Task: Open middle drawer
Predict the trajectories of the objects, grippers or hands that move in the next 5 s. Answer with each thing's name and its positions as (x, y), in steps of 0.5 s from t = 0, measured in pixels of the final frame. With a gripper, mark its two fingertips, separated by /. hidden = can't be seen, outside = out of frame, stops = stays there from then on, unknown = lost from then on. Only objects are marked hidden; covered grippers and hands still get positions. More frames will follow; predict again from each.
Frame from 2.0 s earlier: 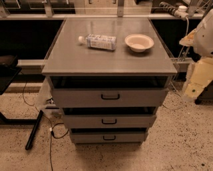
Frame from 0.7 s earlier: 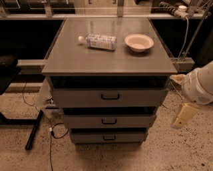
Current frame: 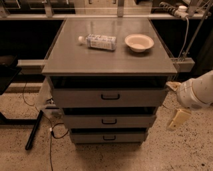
robot gripper: (167, 83)/(169, 129) (163, 87)/(164, 130) (157, 92)/(158, 131) (152, 98)/(155, 136) (149, 102)/(153, 140) (145, 109)/(149, 144) (141, 114)/(144, 146) (139, 109)/(141, 141) (139, 108)/(140, 138) (140, 107)/(140, 136) (140, 107)/(138, 132)

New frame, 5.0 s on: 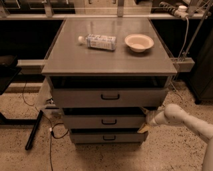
gray drawer with black handle: (109, 119) (109, 121) (109, 125) (109, 127) (109, 127) (109, 126) (109, 126) (109, 126) (109, 126) (109, 127) (109, 128)
robot gripper: (140, 107)/(138, 132) (141, 117)/(141, 130) (149, 134)/(149, 136) (154, 144)/(155, 146) (148, 139)/(148, 141) (145, 129)/(148, 148) (142, 119)/(147, 155) (143, 117)/(146, 152) (142, 118)/(144, 150) (141, 123)/(142, 147) (140, 129)/(141, 143)

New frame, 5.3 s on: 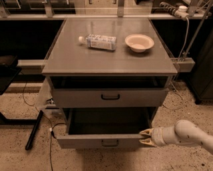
gray drawer with black handle: (110, 129) (110, 131) (110, 132) (110, 132) (110, 131) (110, 133) (110, 135) stops
robot gripper: (139, 133)/(140, 141) (141, 138)/(141, 146) (142, 139)/(141, 147) (142, 137)/(143, 151) (144, 130)/(147, 161) (144, 136)/(144, 154) (144, 143)/(144, 155) (145, 147)/(145, 159) (145, 147)/(145, 159) (144, 146)/(145, 158) (146, 144)/(149, 164)

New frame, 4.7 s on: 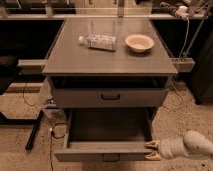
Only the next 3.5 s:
robot gripper: (144, 145)/(145, 157) (147, 143)/(151, 167) (148, 144)/(148, 167) (147, 149)/(148, 163) (148, 151)/(149, 165) (148, 151)/(149, 165) (148, 151)/(149, 165) (148, 149)/(148, 166)

